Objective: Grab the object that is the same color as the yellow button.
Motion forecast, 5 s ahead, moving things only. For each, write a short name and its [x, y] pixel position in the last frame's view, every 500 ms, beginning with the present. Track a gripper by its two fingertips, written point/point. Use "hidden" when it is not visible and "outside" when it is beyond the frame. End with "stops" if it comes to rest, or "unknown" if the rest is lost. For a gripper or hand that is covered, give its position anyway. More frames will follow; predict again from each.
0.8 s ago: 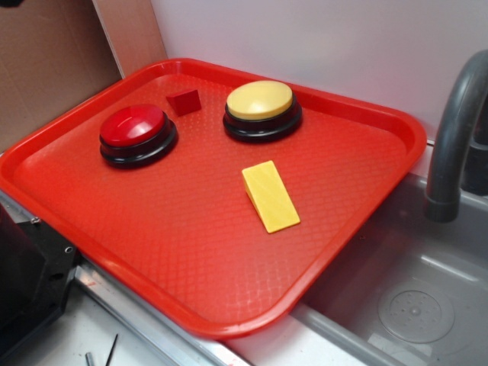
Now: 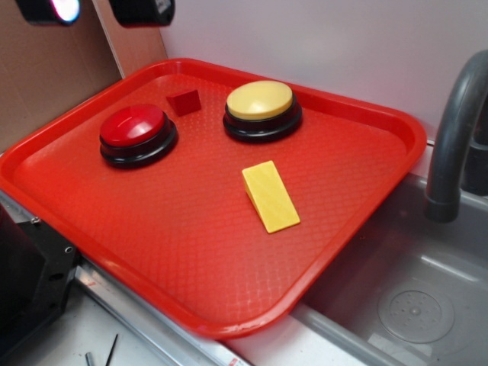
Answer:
yellow wedge block: [270, 196] [270, 196] [270, 196] [270, 196] [270, 196] [270, 196] [271, 196] [269, 193] [244, 175] [189, 79] [156, 21]
robot's right gripper: [70, 22]/[143, 21] [74, 27]/[152, 20] [207, 108]/[277, 98] [242, 150]/[310, 140] [234, 177]/[302, 173] [241, 201]/[309, 195] [239, 205]/[305, 197] [247, 203]/[298, 197] [231, 168]/[280, 170] [189, 46]/[234, 62] [155, 10]/[203, 15]

